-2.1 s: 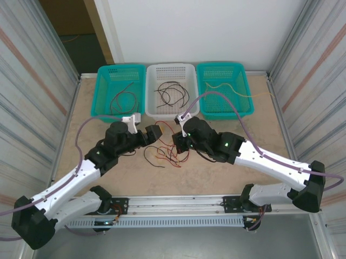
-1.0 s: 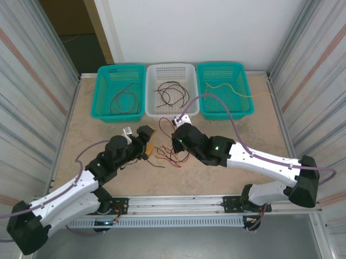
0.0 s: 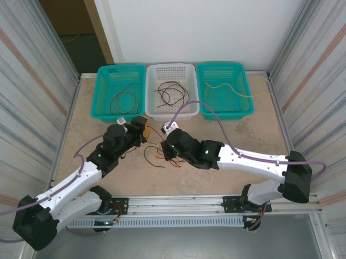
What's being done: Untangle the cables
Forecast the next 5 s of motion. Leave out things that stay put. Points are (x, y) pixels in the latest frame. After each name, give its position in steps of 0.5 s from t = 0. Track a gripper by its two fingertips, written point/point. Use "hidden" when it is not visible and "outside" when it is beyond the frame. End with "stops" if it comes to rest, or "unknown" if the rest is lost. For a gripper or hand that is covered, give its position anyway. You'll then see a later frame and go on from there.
red cable: (161, 138) (158, 136) (153, 127) (136, 108) (123, 95) (123, 94) (125, 100) stops
red cable: (173, 156) (173, 156) (173, 156) (173, 156) (173, 156) (173, 156) (173, 156) (173, 156) (173, 156) (173, 156) (174, 144)
robot's left gripper: (149, 127)/(149, 119) (146, 126)/(146, 126) (147, 114)/(147, 114) (137, 96)/(137, 96) (113, 65)/(114, 65) (113, 66)/(124, 65) (126, 81)/(141, 82) (134, 145)/(142, 144) (138, 149)/(145, 147) (138, 149)/(146, 146) (132, 133)/(142, 131)
robot's right gripper: (163, 142)/(164, 142) (164, 142)/(165, 142) (164, 139)/(164, 138) (161, 140)/(170, 134) (171, 135)/(182, 129) (176, 136)/(187, 131) (181, 133)/(193, 129) (181, 144)/(189, 143) (174, 142)/(183, 142) (175, 143)/(176, 143) (174, 132)/(174, 132)

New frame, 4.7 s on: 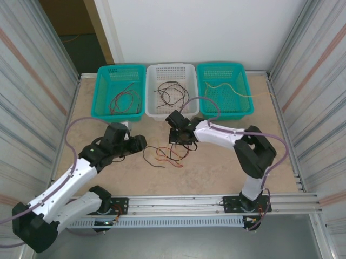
red cable: (172, 155) (175, 134) (174, 129) (171, 132) (168, 138) (167, 141) (167, 141) (168, 140) (167, 142) (167, 147) (167, 145)
black cable: (163, 155) (167, 150) (167, 150) (159, 150) (154, 150) stops
robot's left gripper: (137, 144)/(145, 141) (134, 129)/(144, 127) (143, 125)/(152, 127) (157, 124)/(165, 127) (158, 122)/(163, 123) (164, 122)/(164, 122) (165, 124)/(165, 124) (166, 126)/(166, 126) (164, 126)/(165, 126) (167, 129)/(167, 129) (161, 129)/(167, 129)
robot's right gripper: (176, 140)/(176, 140) (173, 125)/(174, 125) (172, 125)/(173, 125) (169, 125)/(169, 125) (168, 128)/(169, 128) (165, 131)/(167, 130) (172, 126)/(186, 121) (177, 125)/(179, 125) (176, 131)/(185, 127) (173, 132)/(179, 128) (176, 130)/(177, 129)

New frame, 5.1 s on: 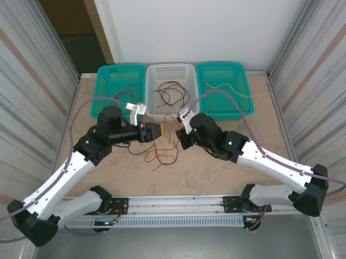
red cable: (167, 145) (167, 147) (167, 145) (170, 144) (171, 142) (168, 139) (170, 137) (175, 126) (171, 124) (157, 121) (142, 116)
robot's left gripper: (158, 128)/(165, 130) (169, 133)/(174, 135) (158, 132)/(158, 132) (147, 131)/(148, 131) (144, 134)/(154, 140) (165, 140)/(169, 143) (170, 143)/(172, 145) (178, 142)/(178, 143) (174, 138)/(174, 138) (157, 131)/(157, 131) (149, 127)/(149, 127)
robot's right gripper: (177, 130)/(178, 129) (178, 131)/(179, 131) (182, 129)/(182, 128) (180, 131)/(180, 130) (186, 129)/(186, 128) (182, 125)/(182, 125) (181, 122)/(182, 122) (189, 113)/(189, 113) (194, 116)/(194, 116) (195, 119)/(204, 122) (159, 144)/(167, 142)

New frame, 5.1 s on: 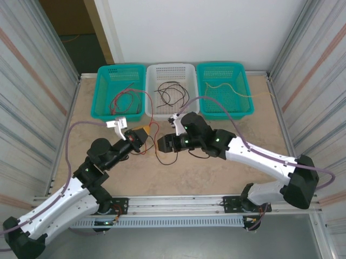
red cable: (142, 117) (134, 116) (127, 116) (122, 117) (125, 114) (128, 103) (130, 95) (129, 84) (127, 101) (123, 100) (122, 98)
robot's left gripper: (149, 127)/(149, 127) (147, 127)/(148, 127) (112, 114)/(113, 114) (103, 106)/(103, 105) (113, 97)/(114, 96) (108, 71)/(114, 58) (93, 102)/(104, 88) (100, 128)/(111, 116) (105, 138)/(115, 127) (114, 144)/(125, 135) (125, 147)/(135, 143)
robot's right gripper: (157, 145)/(164, 143) (152, 147)/(156, 145) (168, 152)/(168, 151) (174, 163)/(175, 163) (175, 161)/(175, 161) (154, 121)/(155, 121) (149, 103)/(149, 103) (146, 83)/(146, 83) (137, 109)/(139, 109) (144, 117)/(156, 114) (174, 147)/(183, 145)

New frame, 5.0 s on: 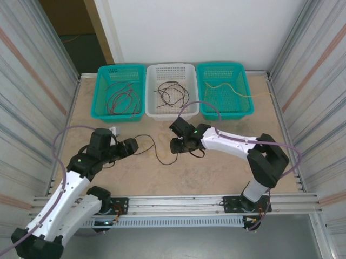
black cable: (154, 150) (154, 150) (155, 149) (157, 152) (160, 154) stops
yellow cable: (161, 145) (161, 145) (161, 145) (164, 137) (168, 128) (168, 115) (164, 115) (173, 115) (192, 112) (197, 112) (194, 113)
robot's left gripper: (126, 148)/(137, 144) (126, 147)/(137, 144) (128, 146)/(139, 144) (140, 138)/(150, 137) (140, 135)/(151, 135) (144, 133)/(151, 133) (153, 131)/(158, 133) (155, 131)/(155, 131) (168, 156)/(168, 156) (177, 166)/(177, 166) (153, 142)/(165, 157)
robot's right gripper: (174, 148)/(183, 147) (164, 148)/(172, 147) (168, 147)/(168, 147) (173, 128)/(174, 128) (176, 127)/(176, 127) (180, 122)/(180, 122) (175, 124)/(175, 124) (181, 119)/(182, 119) (208, 98)/(208, 98) stops

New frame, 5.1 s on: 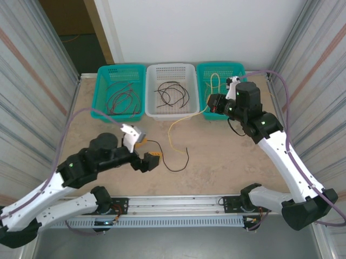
yellow cable: (194, 113) (179, 127) (171, 133) (171, 134) (175, 131) (168, 114) (162, 104) (160, 101) (180, 92) (210, 78) (222, 92)
robot's left gripper: (149, 140)/(162, 155) (159, 122)/(173, 131) (173, 130)/(179, 136) (180, 135)/(180, 136) (178, 127)/(179, 128) (169, 112)/(169, 112) (161, 101)/(162, 100) (160, 98)/(160, 97) (154, 89)/(165, 82) (138, 127)/(151, 121) (152, 142)/(165, 140)
robot's right gripper: (209, 98)/(209, 98) (186, 113)/(187, 112) (180, 114)/(180, 114) (179, 116)/(180, 116) (185, 114)/(186, 114) (188, 104)/(199, 107) (167, 121)/(179, 120) (152, 128)/(160, 124) (170, 97)/(171, 97) (199, 92)/(200, 92) (214, 95)/(214, 94)

